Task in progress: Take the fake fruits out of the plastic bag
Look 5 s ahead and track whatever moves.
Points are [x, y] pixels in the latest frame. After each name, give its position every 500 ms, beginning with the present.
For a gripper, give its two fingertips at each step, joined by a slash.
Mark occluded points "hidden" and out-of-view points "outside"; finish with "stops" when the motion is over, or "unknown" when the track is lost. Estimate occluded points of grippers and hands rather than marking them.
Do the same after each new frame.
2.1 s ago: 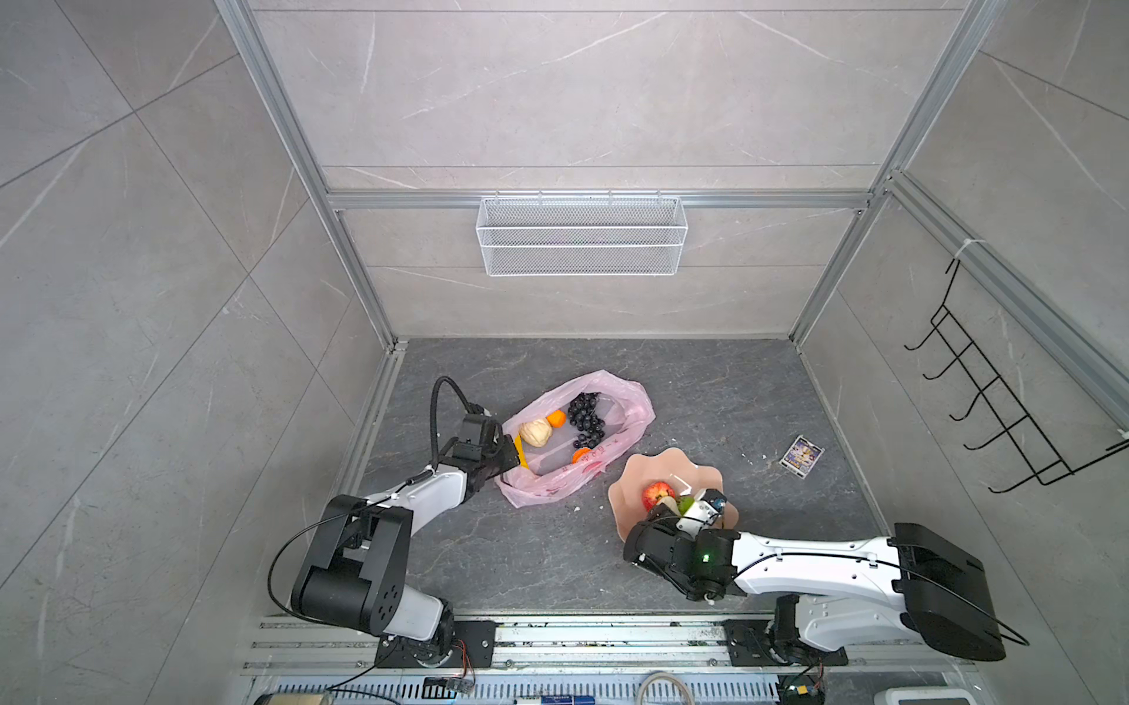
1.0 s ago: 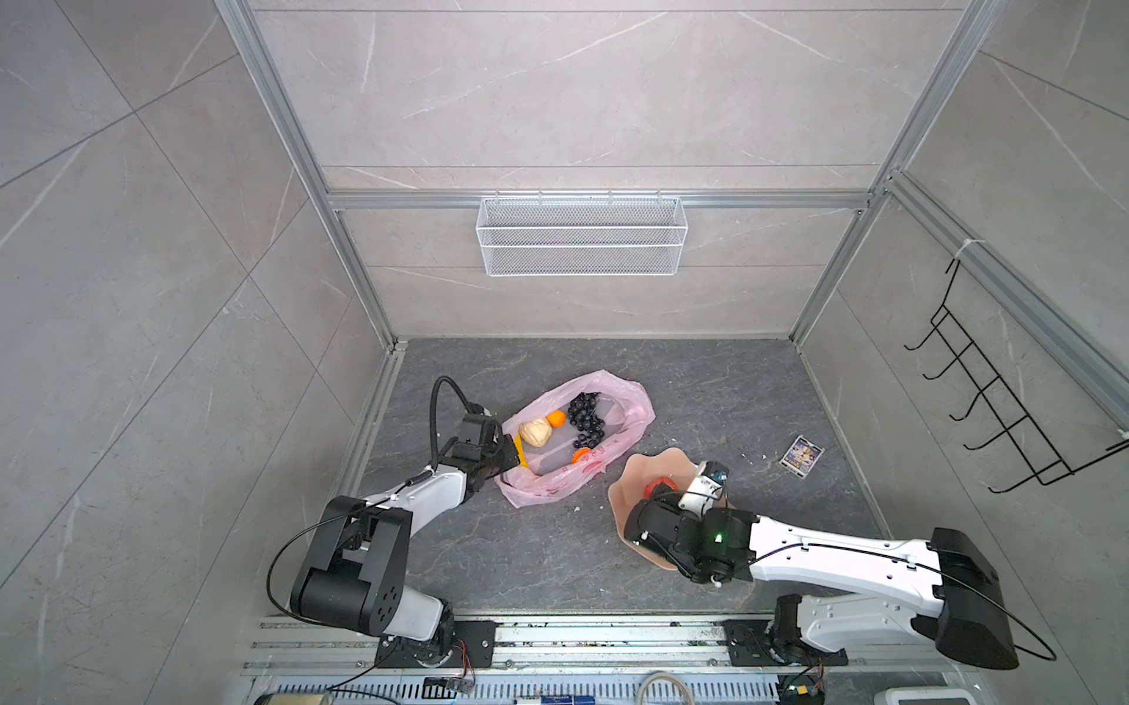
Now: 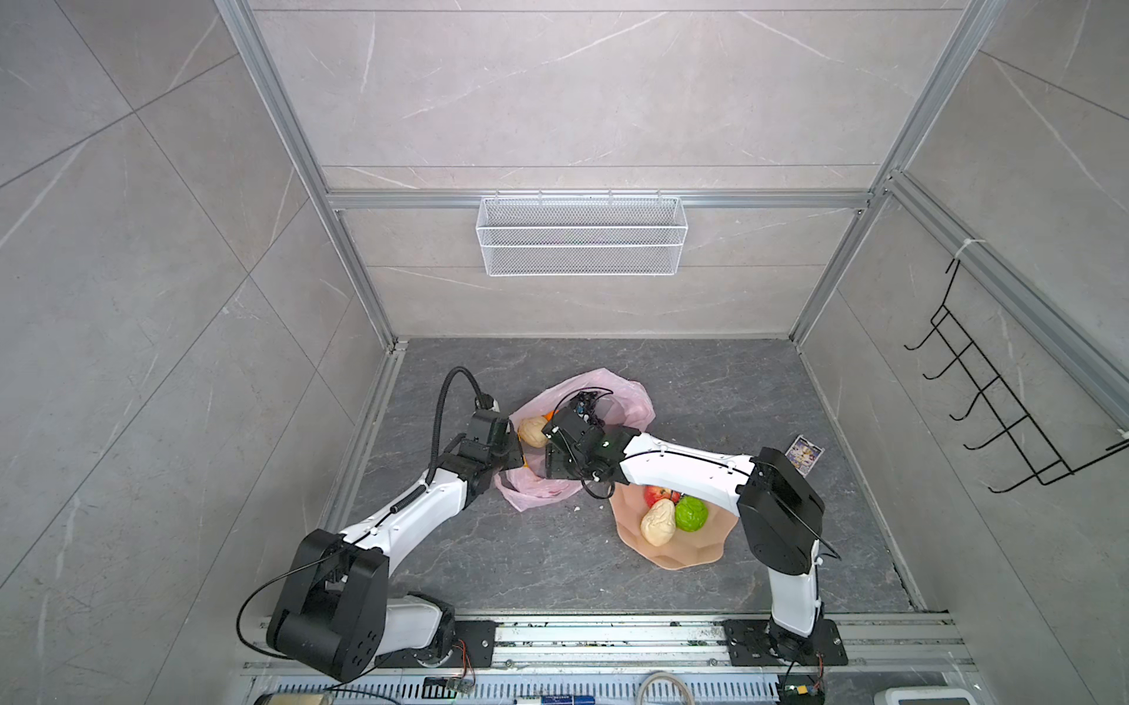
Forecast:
round beige fruit: [534, 432] [536, 430] [534, 434] [532, 438] [531, 441] [531, 443] [532, 444] [535, 441] [546, 438] [571, 448] [610, 474]
right gripper: [549, 474]/[550, 446] [554, 486]/[556, 456] [559, 483]/[561, 453] [539, 463]/[541, 434] [525, 448]/[524, 421] [521, 447]/[514, 422] [522, 454]/[511, 429] [527, 453]/[517, 429] [540, 455]/[537, 429] [565, 466]/[578, 442] [599, 486]/[625, 474]

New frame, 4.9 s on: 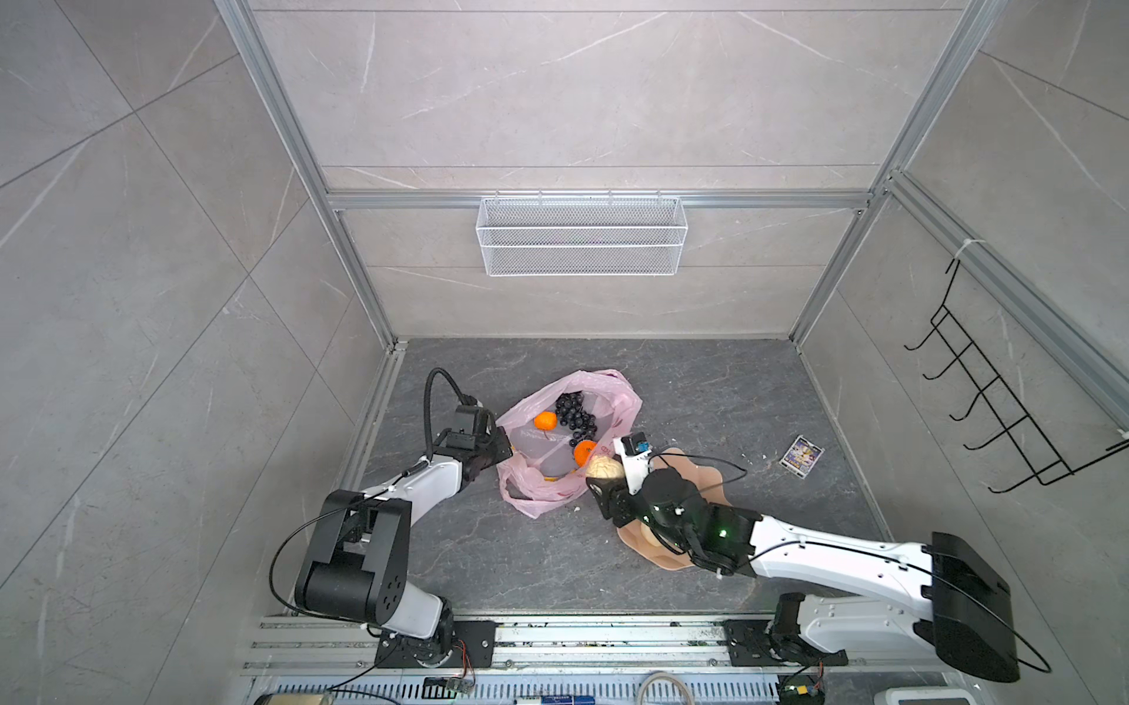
round beige fruit: [603, 471] [634, 486] [665, 502] [690, 515] [690, 516] [691, 529] [692, 536] hidden [692, 538] stops
right gripper: [593, 483]/[619, 471] [622, 497]/[650, 489] [652, 512]/[681, 508] [675, 524]/[706, 524] [674, 525]/[706, 525] [675, 527]/[708, 531] [672, 521]/[706, 527] [663, 503]/[698, 509] [609, 485]/[626, 468] [569, 457]/[582, 440] [569, 447]/[596, 444]

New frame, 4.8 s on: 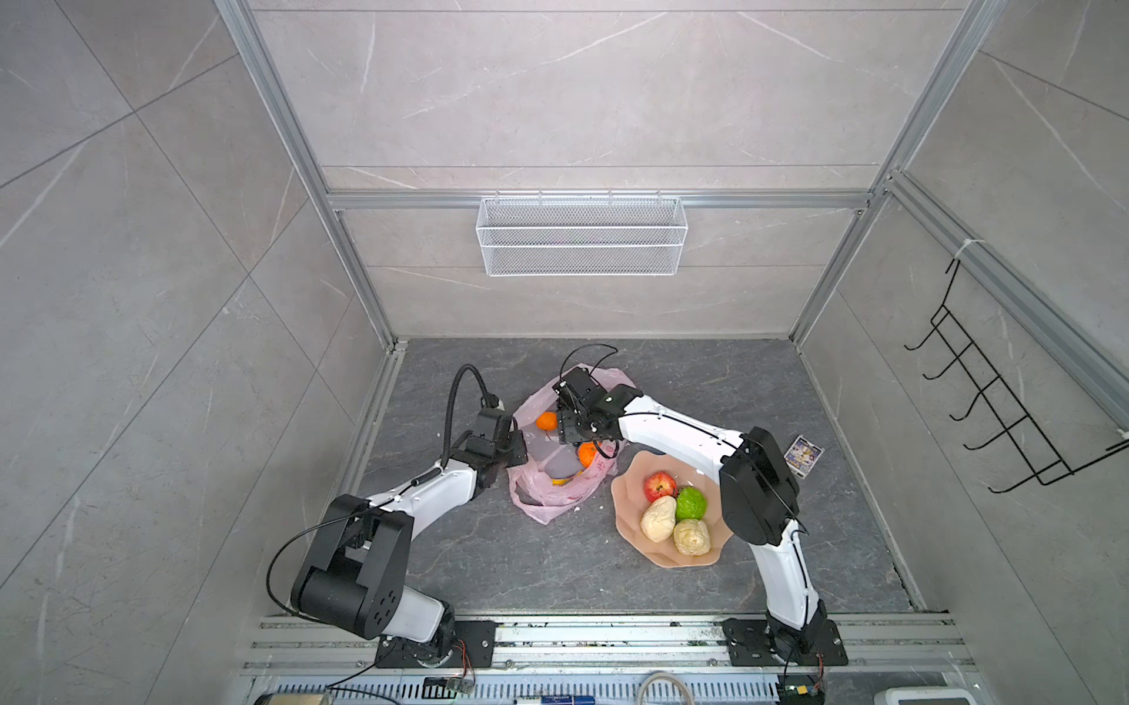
large orange: [589, 453] [589, 455] [588, 456] [587, 456] [589, 448] [614, 455] [638, 485] [642, 504] stops
right gripper: [566, 442]/[593, 441] [573, 455]/[602, 449] [573, 461]/[602, 454] [575, 462]/[602, 455] [575, 450]/[603, 443] [600, 461]/[628, 452] [625, 490]/[652, 483] [629, 508]/[656, 500] stops

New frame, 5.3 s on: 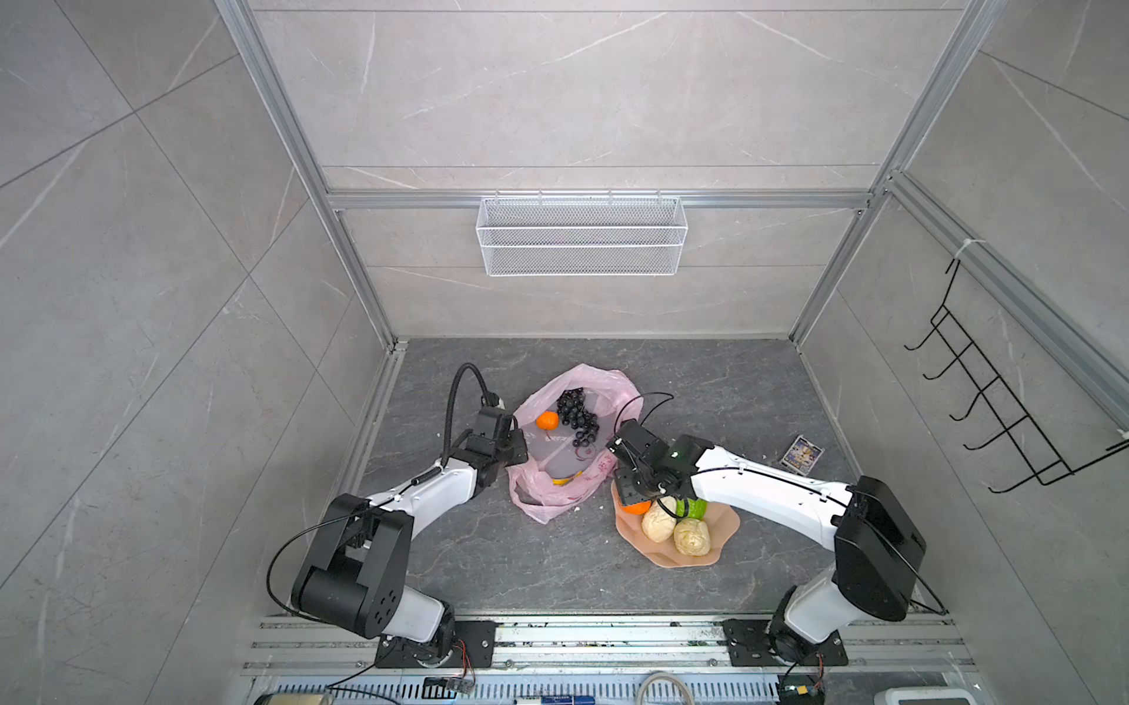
small orange: [547, 421] [547, 421] [547, 421] [547, 421] hidden hidden hidden [554, 423] [589, 443] hidden hidden
right gripper: [621, 502]/[653, 495] [616, 495]/[648, 488] [577, 477]/[604, 470] [546, 456]/[565, 441] [539, 441]/[555, 422] [537, 433]/[553, 416] [538, 435]/[554, 417] [548, 438]/[561, 418] [589, 459]/[599, 437] [641, 490]/[658, 472] [670, 509]/[693, 496]

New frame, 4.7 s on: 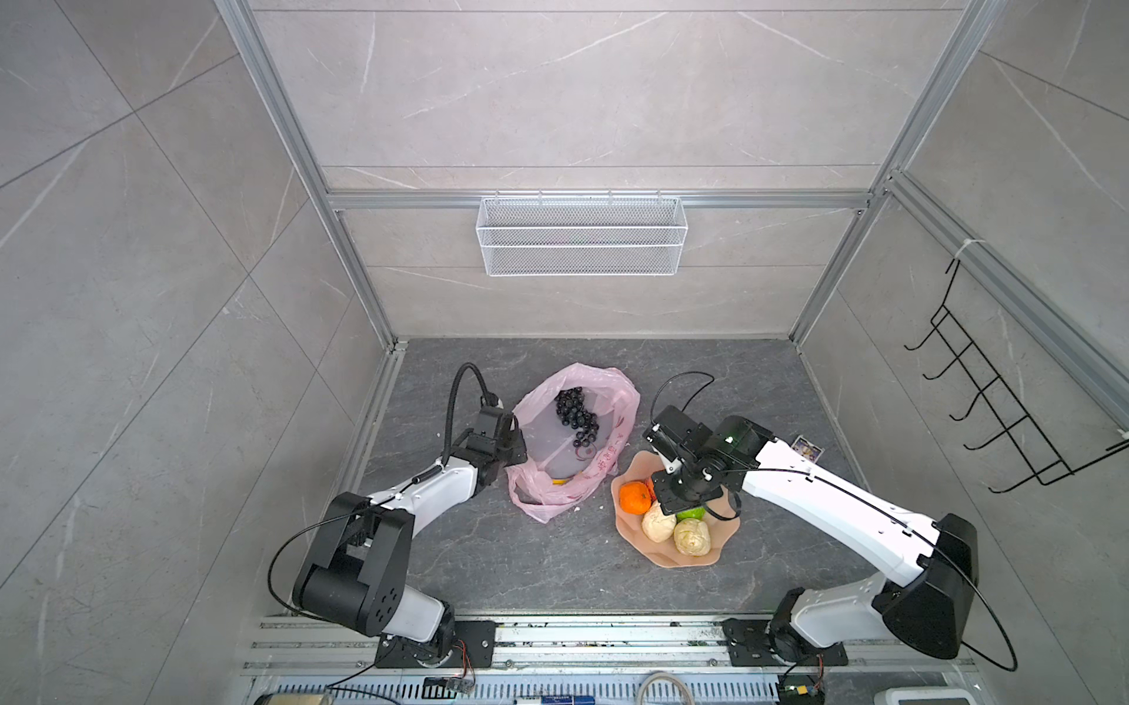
left gripper: [522, 453]/[524, 456] [522, 453]/[524, 456] [522, 453]/[524, 456] [522, 453]/[524, 456] [522, 453]/[524, 456] [522, 453]/[524, 456] [522, 453]/[524, 456] [524, 451]/[526, 455] [517, 449]/[519, 455] [519, 470]/[521, 475] [520, 486]/[522, 492]
right gripper: [663, 504]/[684, 490] [675, 512]/[698, 500] [679, 516]/[704, 506] [679, 518]/[704, 507] [679, 514]/[705, 504] [678, 508]/[708, 499] [674, 485]/[706, 478] [610, 464]/[639, 455] [559, 478]/[580, 464] [546, 477]/[564, 462] [534, 474]/[549, 458]

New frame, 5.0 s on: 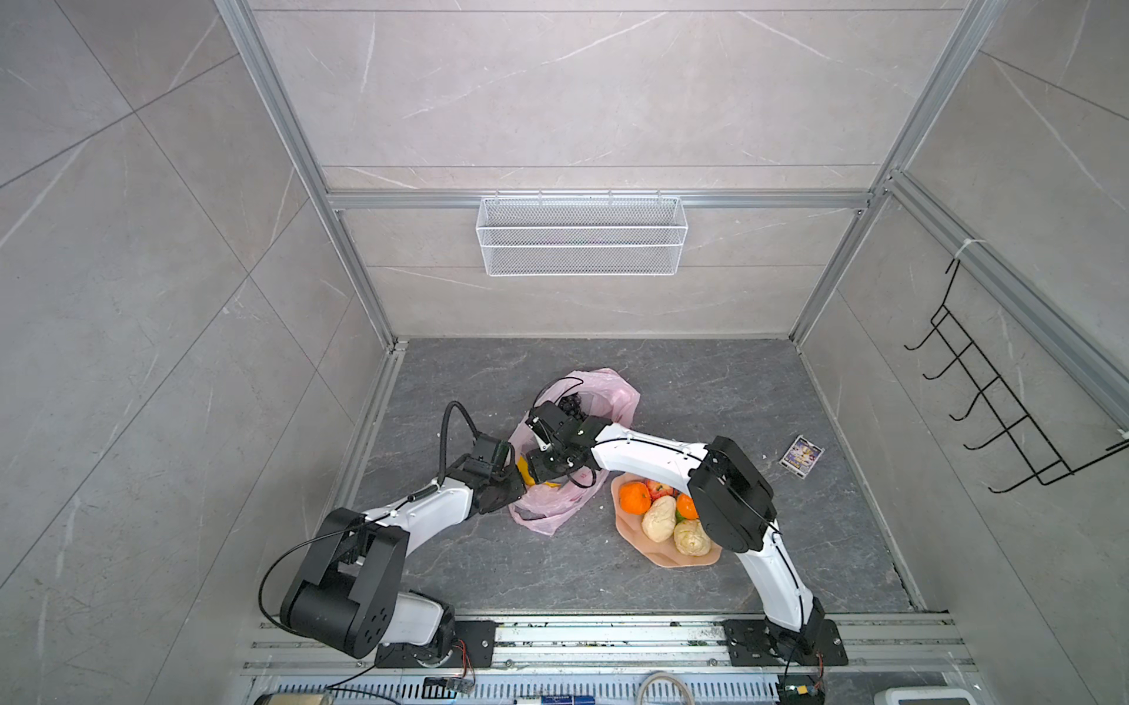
yellow banana: [533, 472] [535, 470] [537, 468] [539, 466] [542, 457] [544, 441] [542, 420] [556, 417] [617, 464] [639, 504] [656, 536]
right gripper: [534, 474]/[549, 458] [529, 473]/[545, 458] [526, 469]/[542, 458] [527, 467]/[542, 458] [530, 459]/[544, 450] [532, 443]/[548, 435] [529, 422]/[547, 415] [544, 421]/[561, 414] [605, 471]/[623, 462] [625, 511]/[641, 500] [640, 543]/[656, 531]

